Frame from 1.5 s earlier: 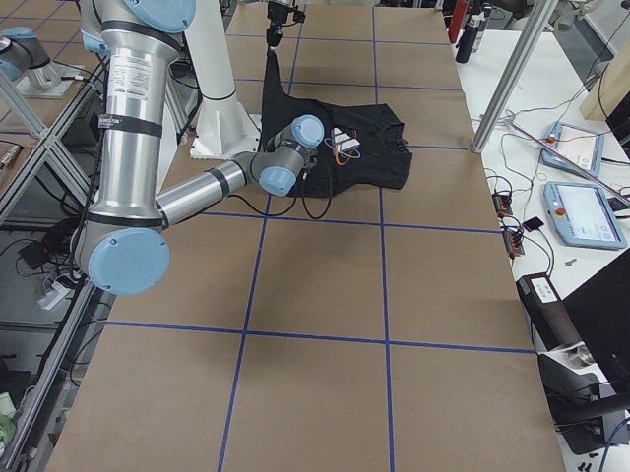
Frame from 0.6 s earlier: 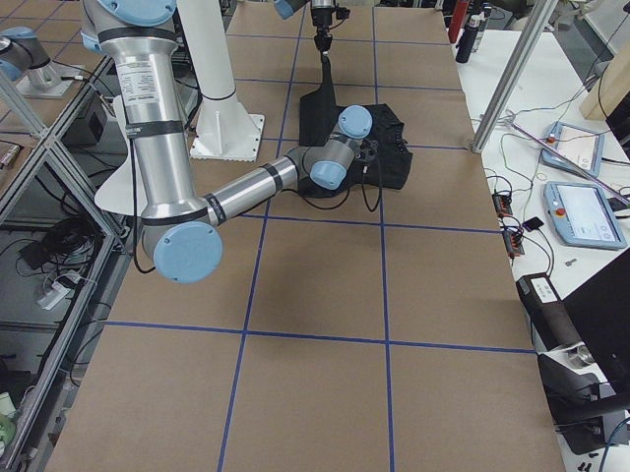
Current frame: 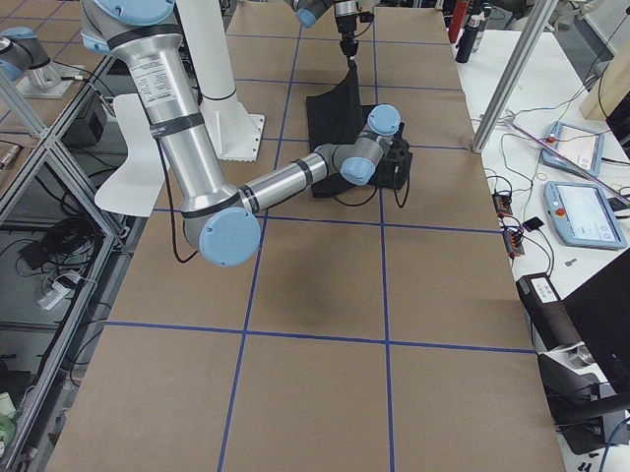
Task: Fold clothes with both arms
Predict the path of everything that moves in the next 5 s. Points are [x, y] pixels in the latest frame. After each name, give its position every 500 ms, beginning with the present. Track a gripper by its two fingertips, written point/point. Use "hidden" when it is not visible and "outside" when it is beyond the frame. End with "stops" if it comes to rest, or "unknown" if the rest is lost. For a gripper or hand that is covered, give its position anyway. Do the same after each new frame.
robot's left gripper: [348, 66]/[349, 66] [362, 82]/[362, 82] [370, 82]/[370, 82] [375, 81]/[375, 81] [377, 85]/[377, 85] [378, 85]/[378, 85] [379, 85]/[379, 85] [378, 85]/[380, 85] [375, 82]/[383, 84] [375, 77]/[384, 78] [375, 74]/[384, 74]
robot's right gripper: [362, 162]/[362, 163] [377, 168]/[377, 169] [387, 168]/[387, 169] [392, 173]/[391, 173] [393, 178]/[393, 178] [396, 173]/[396, 174] [396, 170]/[396, 171] [396, 169]/[395, 169] [403, 164]/[396, 179] [390, 161]/[381, 182] [355, 167]/[346, 187]

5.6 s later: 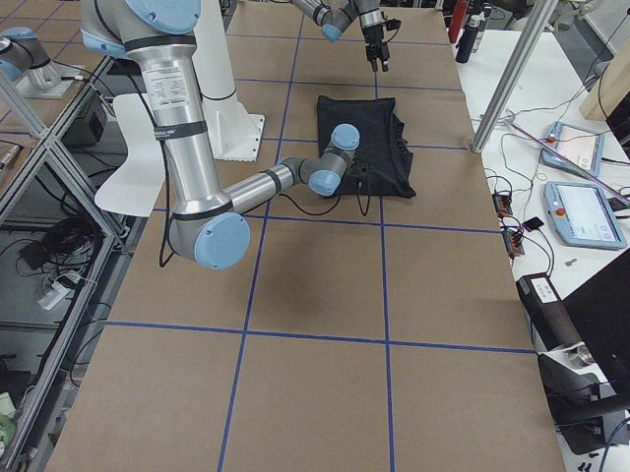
black T-shirt: [363, 147] [363, 147] [363, 147] [363, 147] [357, 147] [351, 147] [341, 145] [329, 143] [317, 141] stops
robot's left gripper: [374, 72]/[384, 72] [374, 72]/[383, 71] [374, 72]/[383, 72] [374, 72]/[383, 72] [374, 72]/[383, 72] [374, 71]/[383, 71] [374, 71]/[383, 70] [374, 71]/[383, 71] [372, 71]/[381, 71] [360, 70]/[368, 70] [343, 82]/[350, 86]
robot's right gripper: [332, 174]/[324, 194] [330, 179]/[322, 199] [328, 185]/[322, 198] [325, 190]/[324, 192] [322, 187]/[322, 188] [299, 164]/[299, 165] [264, 137]/[264, 138] [250, 120]/[249, 122] [267, 114]/[260, 129] [307, 114]/[297, 134] [335, 115]/[325, 137]

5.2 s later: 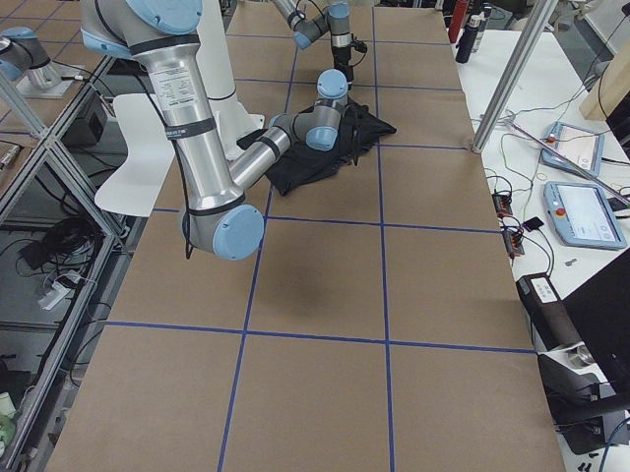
black T-shirt: [314, 141] [314, 141] [314, 141] [314, 141] [324, 139] [334, 138] [343, 138] [351, 138] stops
robot's left gripper: [339, 85]/[347, 90] [334, 90]/[341, 95] [334, 93]/[339, 97] [336, 96]/[336, 97] [342, 94]/[342, 94] [369, 95]/[370, 95] [393, 98]/[393, 98] [408, 105]/[408, 105] [412, 106]/[412, 106] [413, 86]/[420, 89] [404, 69]/[410, 73]
robot's right gripper: [340, 115]/[330, 137] [344, 115]/[334, 137] [346, 114]/[335, 137] [346, 115]/[335, 138] [346, 116]/[335, 139] [346, 117]/[335, 140] [350, 118]/[339, 140] [353, 119]/[342, 142] [355, 119]/[345, 142] [348, 123]/[342, 146] [329, 138]/[327, 158]

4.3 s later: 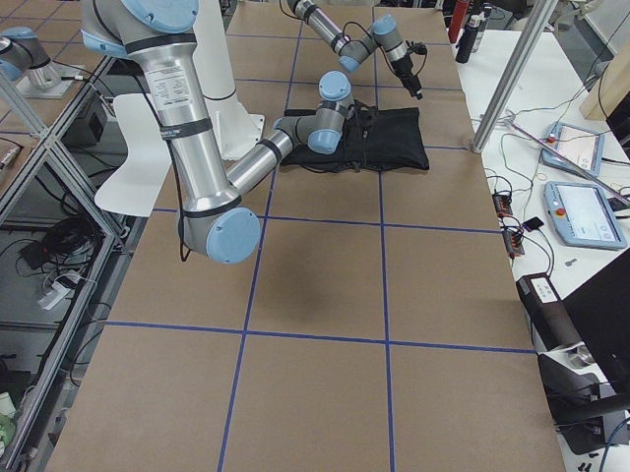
robot's left gripper: [413, 98]/[418, 100] [409, 76]/[416, 79] [396, 62]/[401, 66] [391, 59]/[396, 63] stops
robot's right gripper: [355, 120]/[345, 143] [338, 130]/[334, 152] [319, 143]/[321, 161] [306, 146]/[312, 162] [301, 149]/[308, 164] [299, 152]/[306, 166] [297, 152]/[304, 167] [299, 155]/[306, 170] [303, 163]/[310, 177] [310, 168]/[317, 183] [319, 152]/[326, 168]

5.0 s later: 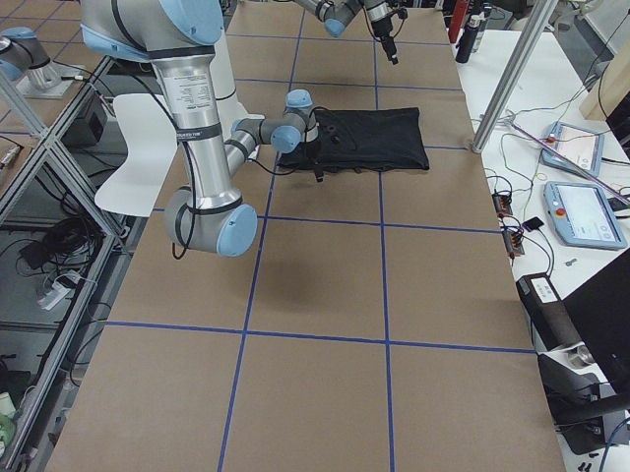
robot's right gripper: [319, 154]/[325, 170] [325, 144]/[332, 158] [327, 147]/[334, 161] [327, 152]/[333, 166] [325, 154]/[332, 168] [328, 157]/[335, 171] [334, 164]/[340, 179] [342, 160]/[346, 176] [352, 142]/[357, 158] [377, 138]/[382, 152] [394, 146]/[399, 159]

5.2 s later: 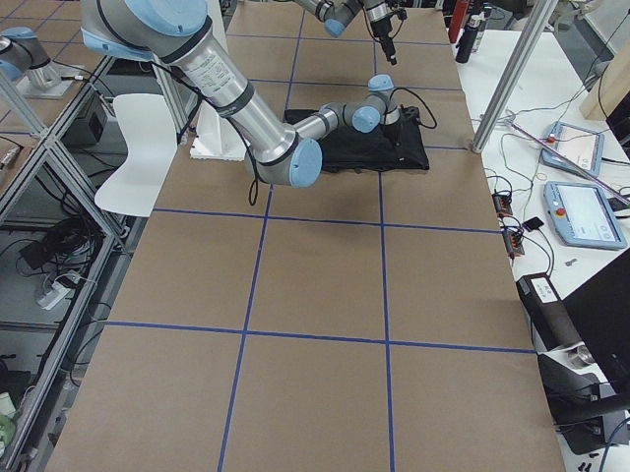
robot's left gripper: [389, 61]/[393, 65] [389, 61]/[393, 65] [389, 61]/[393, 64] [389, 61]/[393, 65] [389, 61]/[393, 64] [377, 61]/[380, 63] [352, 66]/[357, 64] [320, 89]/[325, 89] [297, 103]/[303, 106] [288, 108]/[293, 112] [285, 111]/[290, 115]
robot's right gripper: [395, 150]/[401, 162] [393, 156]/[400, 168] [393, 163]/[400, 176] [389, 168]/[396, 181] [381, 152]/[388, 167] [362, 135]/[367, 154] [347, 124]/[346, 147] [335, 125]/[332, 148] [330, 128]/[327, 151] stops

